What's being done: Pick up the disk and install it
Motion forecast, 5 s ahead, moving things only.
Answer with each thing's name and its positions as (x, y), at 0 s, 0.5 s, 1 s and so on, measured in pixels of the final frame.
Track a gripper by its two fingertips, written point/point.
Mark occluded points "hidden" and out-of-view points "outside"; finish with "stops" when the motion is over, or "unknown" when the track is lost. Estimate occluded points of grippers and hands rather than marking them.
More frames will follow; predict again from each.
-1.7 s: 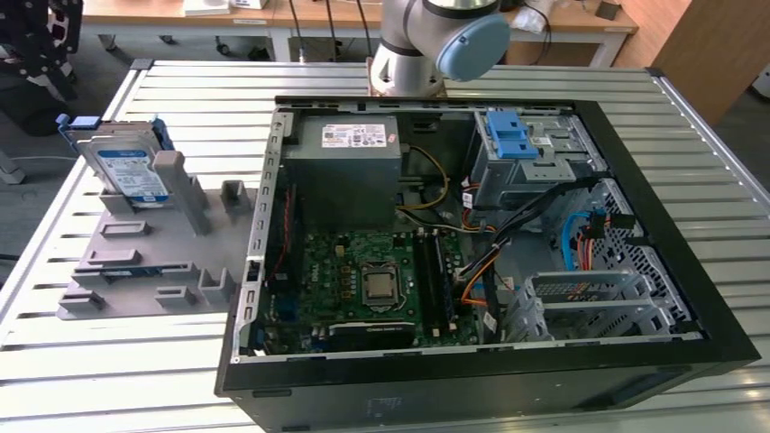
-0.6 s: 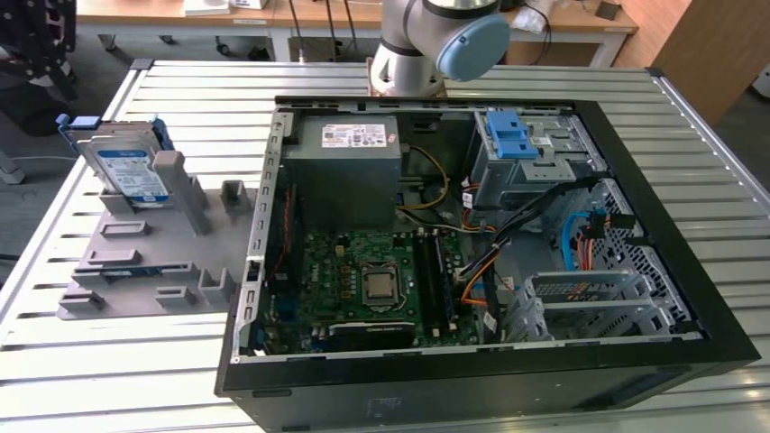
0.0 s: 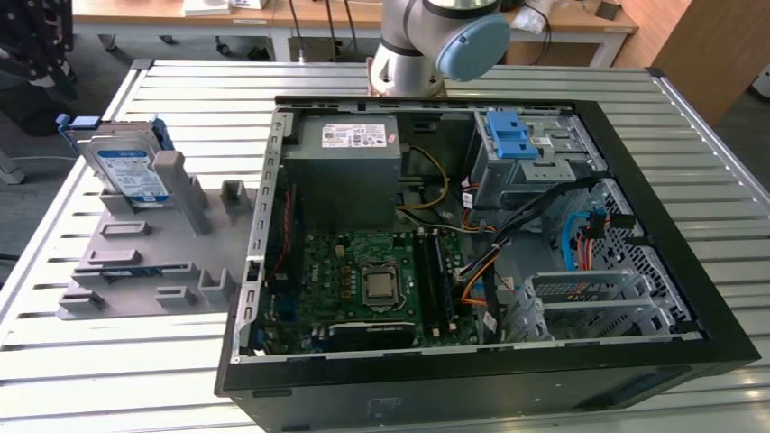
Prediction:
gripper: (67, 100)/(67, 100) (67, 100)/(67, 100) (68, 100)/(67, 101) (72, 95)/(62, 106) (76, 90)/(57, 111) (79, 88)/(56, 115) (81, 91)/(59, 119) (84, 97)/(63, 123) (85, 98)/(64, 125) (86, 100)/(66, 127) (88, 104)/(68, 131)

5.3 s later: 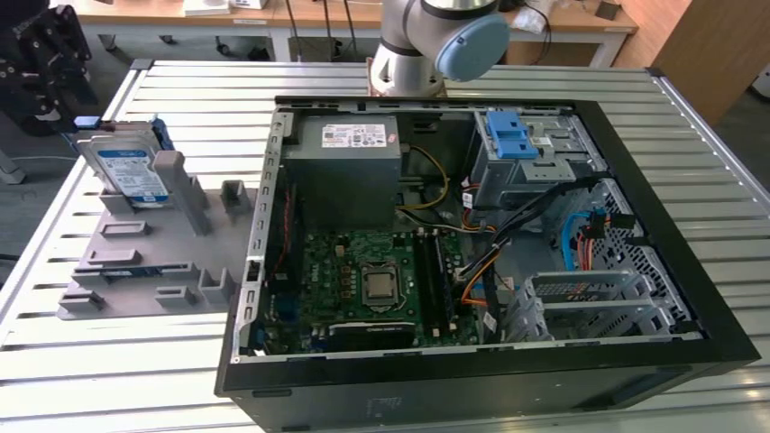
gripper: (89, 105)/(69, 132) (91, 108)/(71, 135) (91, 112)/(72, 139) (92, 115)/(73, 141) (95, 117)/(77, 144) (97, 121)/(79, 147) (98, 121)/(79, 147) (99, 124)/(82, 150) (101, 127)/(84, 153) (103, 130)/(87, 157) (103, 132)/(88, 159)

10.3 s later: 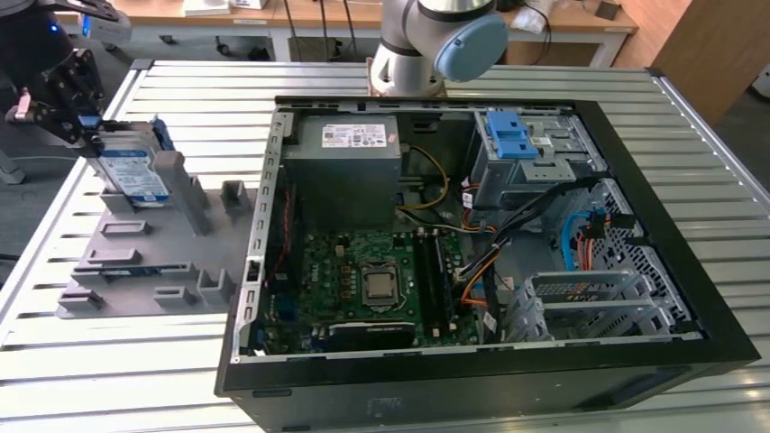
gripper: (103, 138)/(92, 157) (102, 141)/(93, 155) (102, 141)/(93, 155) (102, 141)/(93, 155) (102, 140)/(93, 155) (100, 138)/(91, 152) (100, 137)/(91, 152) (99, 137)/(90, 151) (98, 134)/(89, 149) (96, 131)/(87, 146) (94, 128)/(85, 143)

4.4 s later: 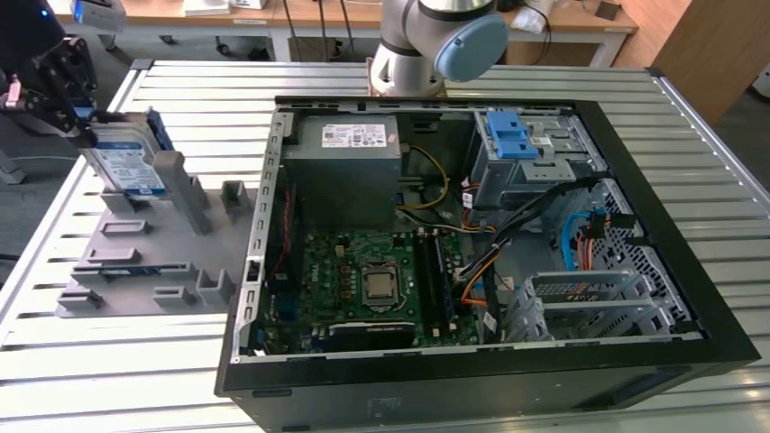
hard disk in blue caddy: (128, 156) (126, 153) (124, 150) (122, 147) (121, 145) (119, 141) (118, 138) (116, 135) (115, 133) stops
gripper: (96, 132)/(87, 146) (94, 129)/(85, 143) (92, 125)/(83, 140) (90, 122)/(81, 136) (88, 118)/(79, 133) (86, 115)/(76, 129) (84, 112)/(74, 126) (82, 109)/(72, 123) (81, 106)/(71, 121) stops

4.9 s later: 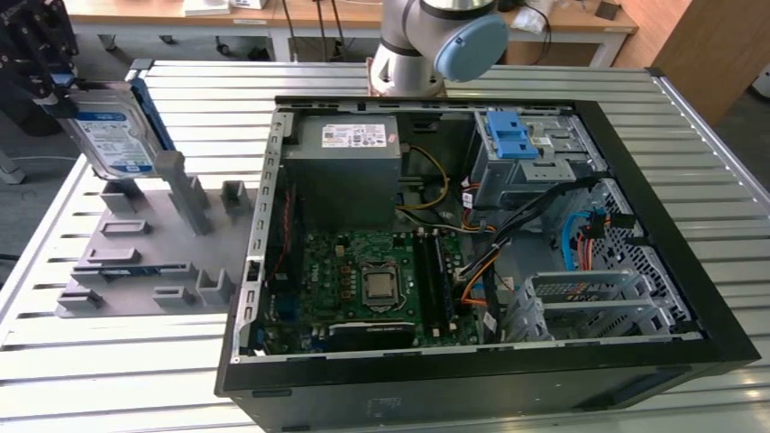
hard disk in blue caddy: (113, 129) (112, 126) (111, 124) (110, 122) (109, 120) (108, 118) (107, 116) (106, 114) (105, 112) stops
gripper: (78, 102)/(68, 117) (77, 100)/(66, 114) (75, 97)/(65, 112) (73, 95)/(63, 110) (72, 92)/(61, 107) (70, 90)/(60, 105) (69, 88)/(58, 103) (68, 86)/(57, 100) (66, 84)/(55, 98) stops

